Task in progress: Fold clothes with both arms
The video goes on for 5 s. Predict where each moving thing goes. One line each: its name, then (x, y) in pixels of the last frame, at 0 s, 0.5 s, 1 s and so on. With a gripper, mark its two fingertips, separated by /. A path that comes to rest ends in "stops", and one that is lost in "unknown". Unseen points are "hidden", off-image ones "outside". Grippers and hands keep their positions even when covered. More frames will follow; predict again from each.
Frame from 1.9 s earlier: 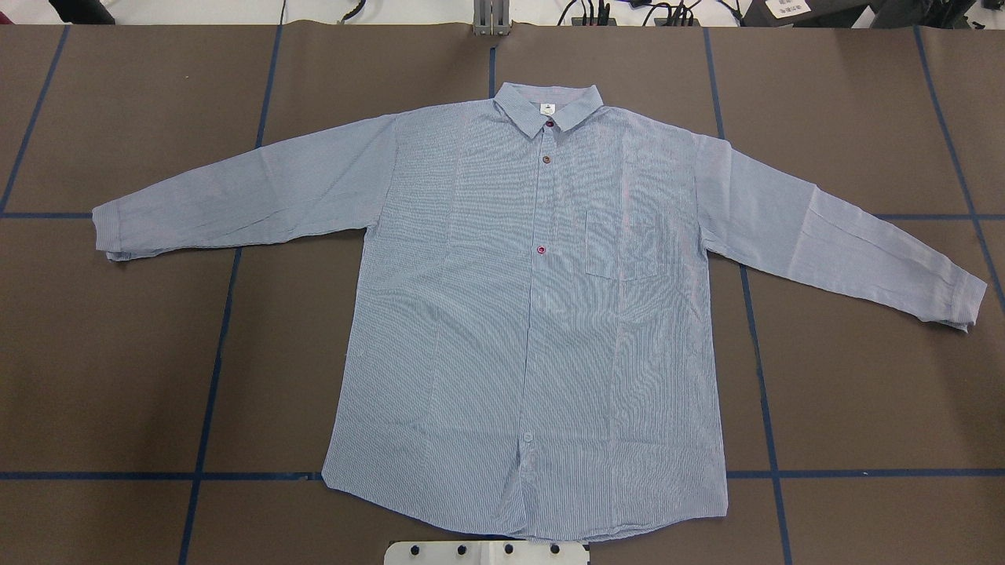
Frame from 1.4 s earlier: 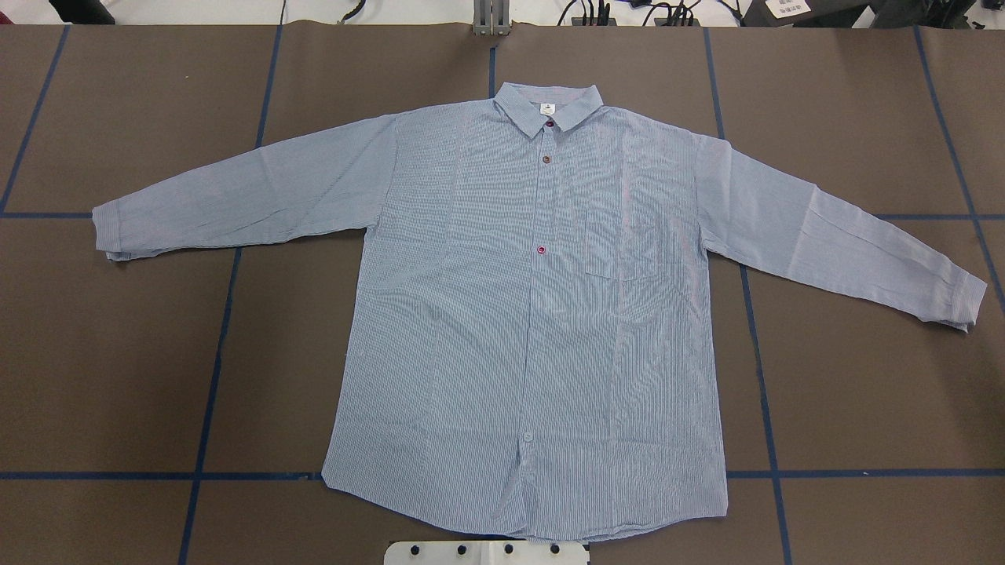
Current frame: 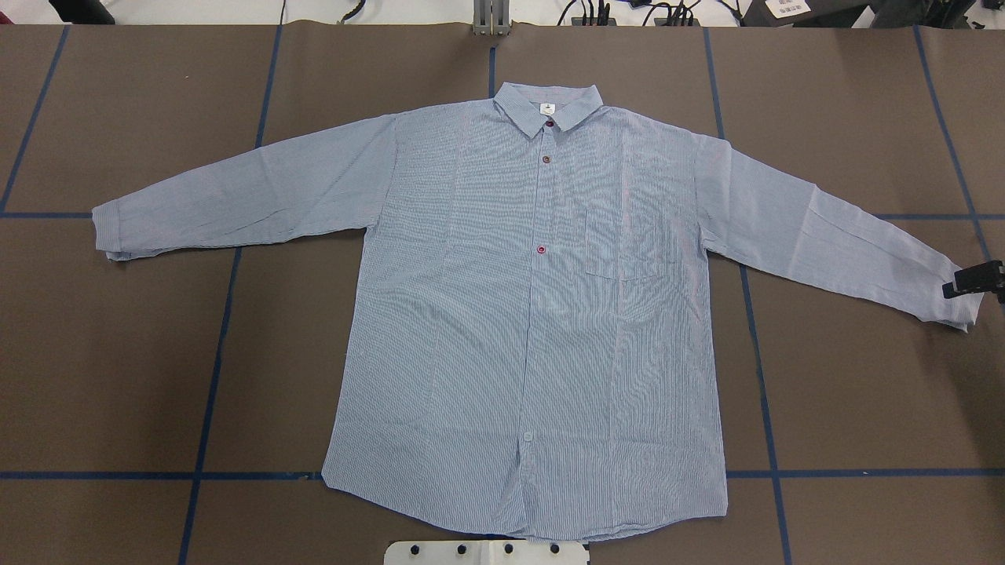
light blue striped shirt: (534, 298) (534, 298) (535, 298) (535, 298) (535, 298) (535, 298) (534, 297) (517, 297) (501, 299) (496, 301) (493, 303)
robot's right gripper: (947, 291)/(998, 295) (938, 307)/(990, 312) (944, 314)/(992, 318) (949, 316)/(970, 317) (944, 311)/(960, 312) (958, 302)/(962, 302) (927, 270)/(931, 271) (806, 211)/(810, 211) (653, 156)/(658, 155) (562, 163)/(567, 162) (514, 192)/(518, 191)

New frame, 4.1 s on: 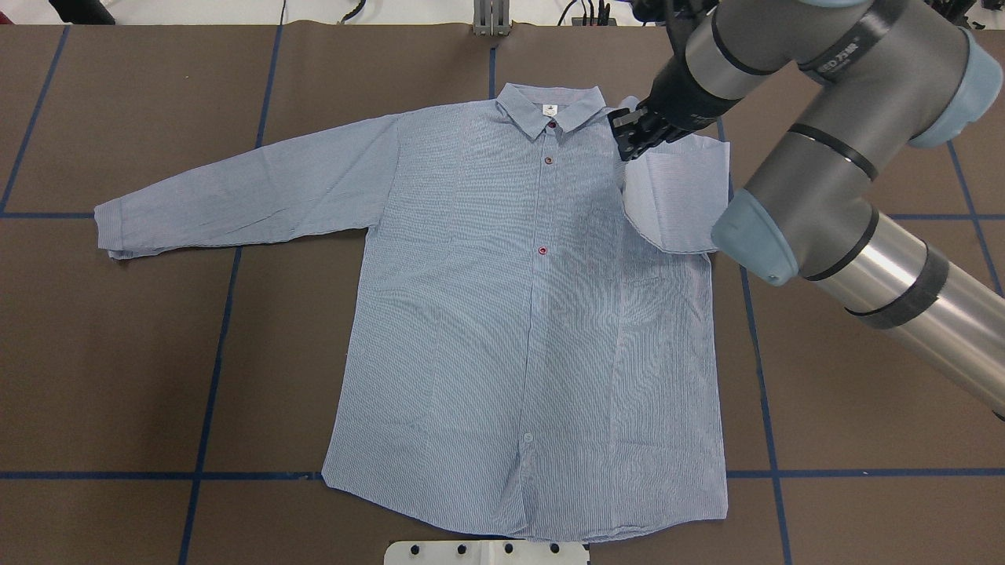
robot's left gripper: outside outside outside outside outside outside outside/(37, 183) (69, 236)/(124, 217) (84, 240)/(134, 224) (85, 244)/(125, 231) (91, 244)/(119, 235)
robot's right gripper: (626, 154)/(631, 153) (549, 173)/(554, 172) (504, 196)/(509, 195) (472, 212)/(477, 210) (416, 231)/(453, 212) (416, 219)/(469, 194) (498, 193)/(558, 173) (634, 175)/(697, 160) (668, 167)/(731, 152) (664, 169)/(727, 154) (661, 172)/(724, 157)

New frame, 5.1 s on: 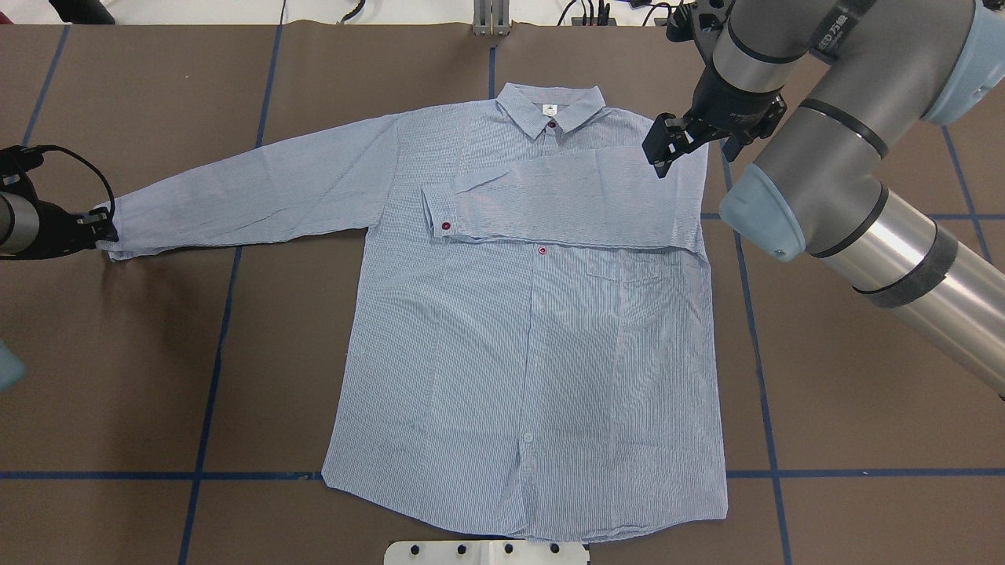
light blue striped shirt: (493, 303) (493, 303) (493, 303) (503, 303) (515, 307) (524, 313) (532, 318) (535, 323) stops
robot's left gripper: (93, 244)/(117, 235) (107, 239)/(108, 238) (125, 217)/(126, 217) (191, 163)/(192, 163) (292, 116)/(293, 116) (430, 110)/(431, 110) (512, 84)/(513, 84) (558, 109)/(559, 108) (570, 144)/(571, 144) (613, 235)/(614, 235) (657, 289)/(679, 282)
robot's right gripper: (661, 172)/(724, 157) (662, 171)/(725, 156) (670, 168)/(733, 154) (707, 183)/(771, 170) (758, 197)/(823, 185) (803, 195)/(870, 182) (807, 196)/(874, 183) (807, 197)/(874, 184) (806, 197)/(873, 184) (803, 196)/(870, 183) (796, 195)/(862, 182)

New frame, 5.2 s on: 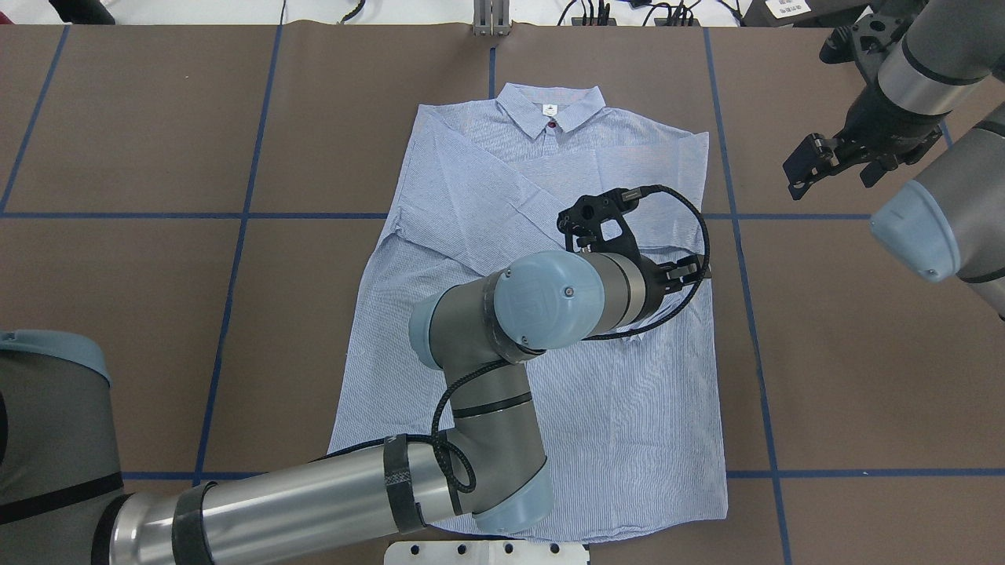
robot's left gripper: (647, 288)/(691, 275) (606, 274)/(671, 252) (461, 279)/(520, 257) (376, 296)/(439, 278) stops
robot's right gripper: (795, 194)/(861, 182) (779, 198)/(843, 190) (704, 232)/(767, 232) (637, 334)/(702, 340) (665, 440)/(728, 448) (691, 488)/(754, 496) (696, 511)/(753, 517) (706, 514)/(740, 518) (709, 516)/(735, 519) (713, 516)/(734, 519) (723, 517)/(723, 517)

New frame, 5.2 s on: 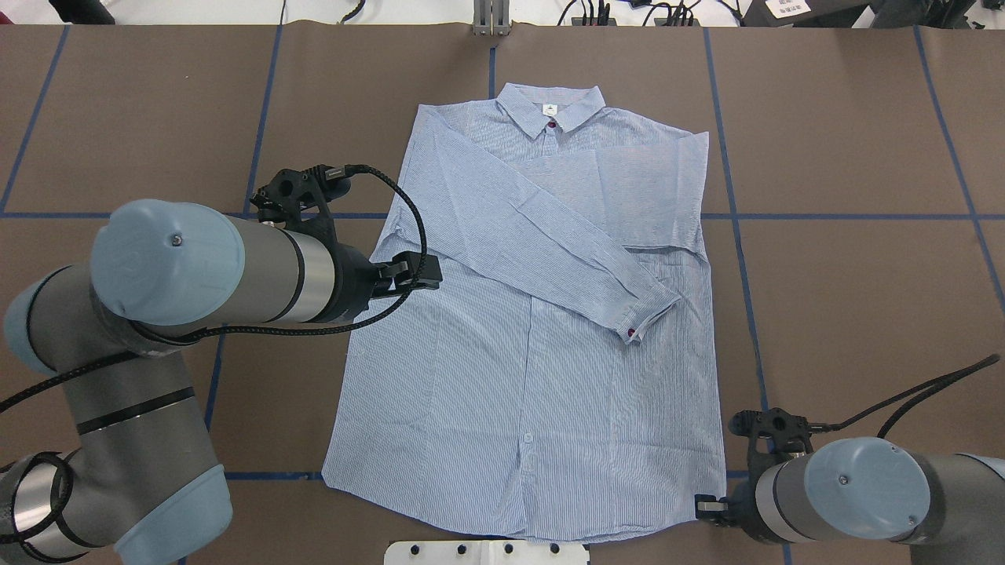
robot's left gripper: (369, 299)/(433, 281) (357, 304)/(421, 286) (310, 353)/(374, 338) (310, 428)/(373, 412) (312, 465)/(370, 448) (304, 476)/(360, 461) (308, 477)/(352, 465) (312, 475)/(348, 466) (319, 473)/(341, 467) (332, 470)/(333, 470) (337, 467)/(338, 466)
robot's right gripper: (720, 516)/(720, 516) (712, 510)/(712, 510) (709, 494)/(710, 494) (707, 487)/(707, 487) (707, 482)/(707, 482) (710, 476)/(710, 476) (711, 474)/(711, 474) (711, 472)/(711, 472) (712, 470)/(712, 470) (715, 464)/(715, 464) (721, 454)/(721, 454)

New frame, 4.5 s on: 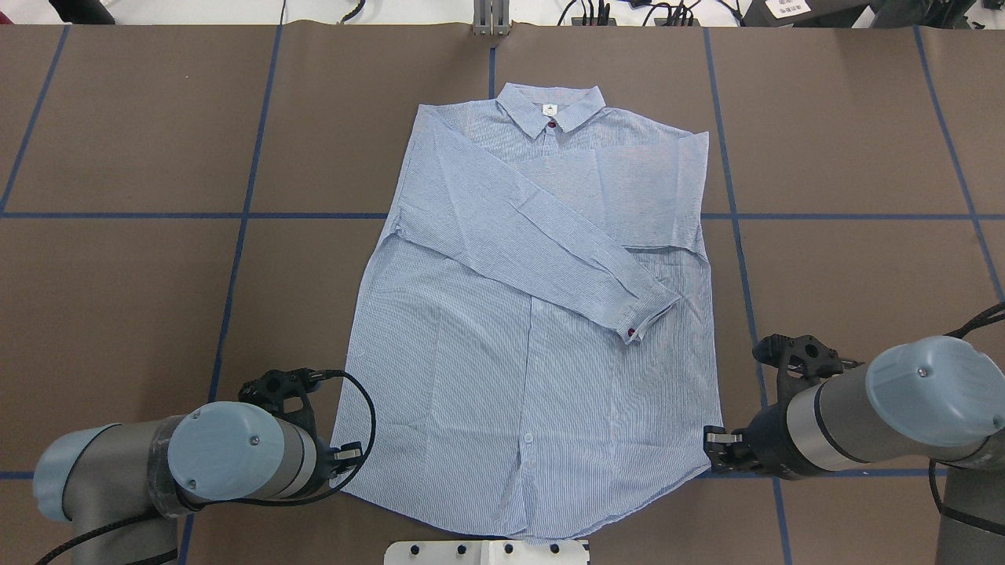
light blue striped shirt: (535, 323) (534, 322) (532, 320) (526, 330) (518, 342) (515, 354) (513, 348) (514, 333) (522, 301) (526, 274) (527, 260)
robot's left gripper: (332, 470)/(333, 470) (337, 466)/(338, 466) (322, 471)/(323, 470) (308, 478)/(309, 478) (296, 504)/(297, 503) (296, 534)/(297, 533) (298, 526)/(299, 526) (303, 475)/(304, 474) (301, 402)/(302, 402) (314, 339)/(315, 338) (308, 280)/(309, 280)
robot's right gripper: (715, 464)/(716, 464) (722, 453)/(722, 453) (737, 439)/(737, 439) (745, 438)/(745, 438) (754, 461)/(755, 461) (765, 486)/(766, 486) (760, 461)/(761, 461) (750, 404)/(751, 404) (729, 356)/(730, 356) (712, 286)/(712, 286) (721, 225)/(721, 225)

